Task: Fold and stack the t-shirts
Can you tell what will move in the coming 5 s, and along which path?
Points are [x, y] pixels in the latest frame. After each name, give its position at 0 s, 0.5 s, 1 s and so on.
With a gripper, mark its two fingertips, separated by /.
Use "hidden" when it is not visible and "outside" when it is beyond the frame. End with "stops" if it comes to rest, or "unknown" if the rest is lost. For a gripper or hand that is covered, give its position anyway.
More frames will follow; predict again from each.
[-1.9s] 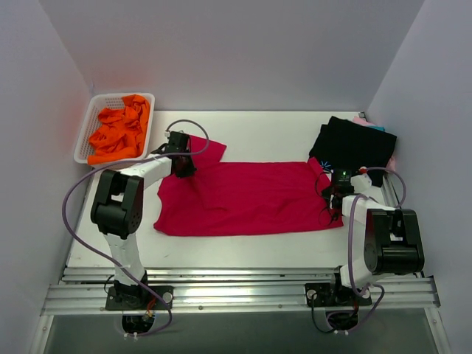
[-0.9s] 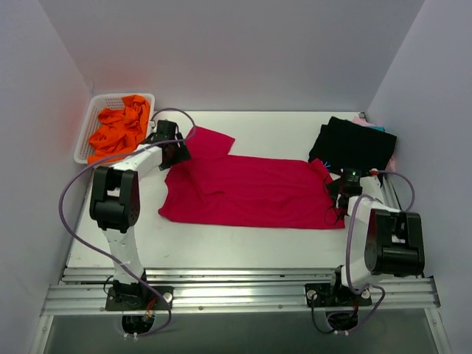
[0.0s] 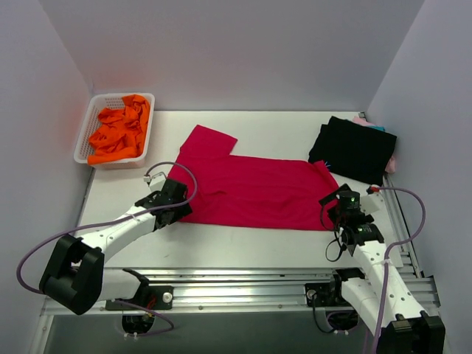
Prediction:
red t-shirt: [245, 187] [245, 187] [243, 190] [240, 193] stops
robot's left gripper: [167, 220]/[185, 210] [162, 224]/[179, 214] [171, 215]/[171, 215] [150, 238]/[172, 221] [162, 216]/[169, 211] [166, 214]/[167, 214] [169, 214]/[169, 214] [169, 213]/[169, 213] [169, 215]/[169, 215] [170, 215]/[170, 215] [163, 203]/[179, 193]
robot's right gripper: [326, 200]/[340, 219] [324, 198]/[339, 218] [316, 198]/[331, 216] [284, 196]/[301, 207] [205, 197]/[220, 199] [184, 197]/[199, 199] [187, 203]/[202, 205] [187, 206]/[203, 208] [187, 196]/[202, 199] [196, 178]/[211, 182] [241, 146]/[259, 154]

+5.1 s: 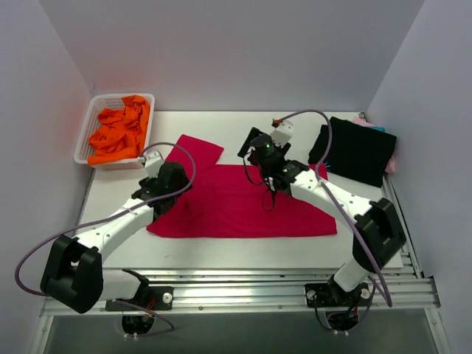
robot's left gripper: [162, 193]/[183, 181] [163, 136]/[182, 129] [174, 137]/[191, 132] [176, 138]/[190, 134] [185, 142]/[193, 140] [189, 143]/[189, 143] stops
robot's right gripper: [246, 145]/[264, 153] [272, 166]/[291, 175] [273, 164]/[292, 173] [277, 165]/[296, 174] [278, 165]/[297, 175] [316, 159]/[332, 174] [318, 168]/[331, 181] [317, 159]/[329, 171] [320, 163]/[326, 169] [319, 165]/[325, 171] [317, 168]/[320, 171]

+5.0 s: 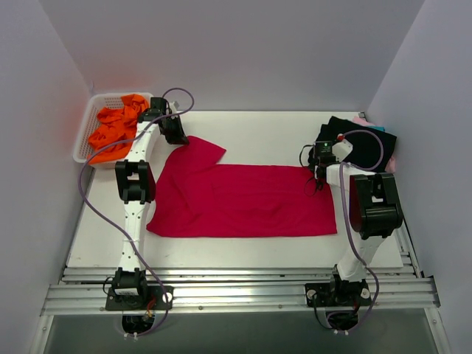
red t-shirt: [238, 196] [238, 196] [239, 195] [239, 192] [240, 194] [242, 201] [242, 209] [242, 209] [249, 191] [249, 185] [251, 172]
robot's left gripper: [188, 143]/[188, 143] [188, 143]/[188, 143] [184, 147]/[184, 147] [181, 142]/[181, 142] [172, 150]/[172, 150] [177, 193]/[178, 192] [158, 211]/[182, 202] [168, 228]/[185, 219] [185, 200]/[185, 200] [189, 170]/[189, 170] [202, 128]/[202, 128]
robot's right gripper: [316, 168]/[320, 171] [318, 170]/[318, 170] [319, 158]/[319, 158] [319, 151]/[319, 151] [321, 152]/[321, 152] [331, 182]/[332, 183] [311, 182]/[329, 200] [311, 188]/[311, 188] [303, 188]/[303, 188] [290, 203]/[290, 203] [240, 227]/[240, 227]

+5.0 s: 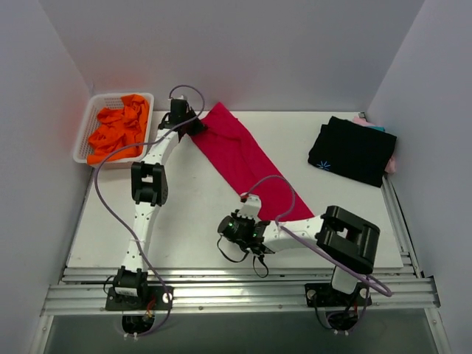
red t-shirt: [251, 170] [253, 171] [253, 171] [253, 171] [253, 171] [245, 175] [232, 179] stops
robot's left gripper: [206, 127]/[207, 126] [211, 98]/[222, 92] [228, 167]/[248, 164] [240, 215]/[260, 213] [261, 210]/[269, 209] [249, 213]/[249, 213] [209, 216]/[227, 207] [199, 231]/[218, 224] stops
robot's right gripper: [233, 227]/[233, 227] [215, 208]/[233, 209] [263, 183]/[281, 188] [282, 187]/[299, 193] [290, 189]/[307, 195] [291, 192]/[306, 198] [254, 218]/[269, 220] [232, 216]/[245, 217] [234, 220]/[240, 220] [234, 220]/[237, 220] [234, 220]/[234, 220]

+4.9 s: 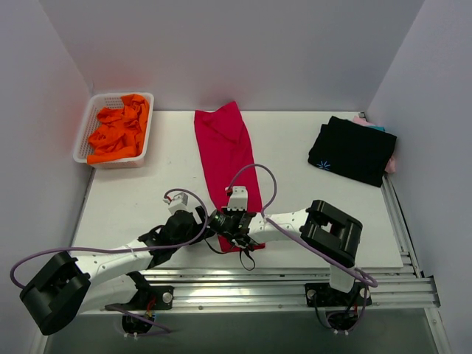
red t-shirt: [231, 178] [230, 173] [234, 166] [234, 176] [231, 180] [234, 186] [235, 187] [237, 189] [227, 203] [225, 193] [225, 182]
robot's left gripper: [199, 232]/[217, 225] [200, 230]/[219, 224] [202, 229]/[219, 223] [204, 228]/[221, 222] [195, 231]/[213, 225] [212, 240]/[229, 236] [232, 252]/[241, 251] [245, 254]/[245, 254] [216, 271]/[216, 271] [210, 240]/[210, 240] [212, 206]/[212, 206]
robot's right gripper: [234, 220]/[234, 220] [239, 213]/[239, 213] [261, 197]/[261, 197] [235, 214]/[235, 214] [240, 215]/[265, 215] [254, 246]/[275, 246] [263, 247]/[275, 248] [268, 248]/[268, 248] [251, 267]/[251, 267] [250, 227]/[250, 227] [251, 199]/[251, 199]

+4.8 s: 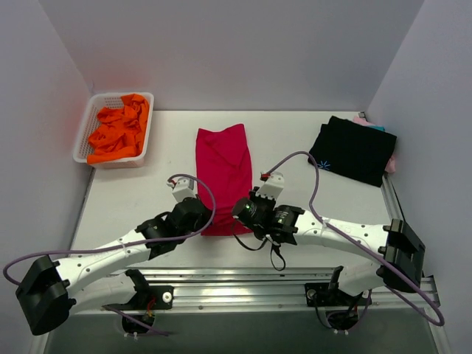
red t-shirt: [225, 182] [225, 181] [225, 180] [225, 180] [225, 180] [225, 182] [227, 199] [228, 187] [228, 177] [230, 170] [231, 167]
robot's left gripper: [211, 212]/[211, 212] [190, 195]/[210, 186] [197, 182]/[217, 173] [188, 231]/[209, 224] [196, 225]/[212, 219] [207, 221]/[208, 221] [208, 236]/[209, 236] [197, 205]/[198, 205] [205, 169]/[206, 168] [192, 127]/[210, 117] [183, 143]/[202, 134]
robot's right gripper: [251, 204]/[251, 204] [241, 178]/[264, 184] [254, 168]/[280, 176] [256, 213]/[280, 217] [241, 213]/[261, 216] [246, 216]/[247, 216] [248, 238]/[248, 238] [247, 204]/[247, 204] [252, 177]/[252, 177] [267, 120]/[287, 130] [254, 159]/[275, 167]

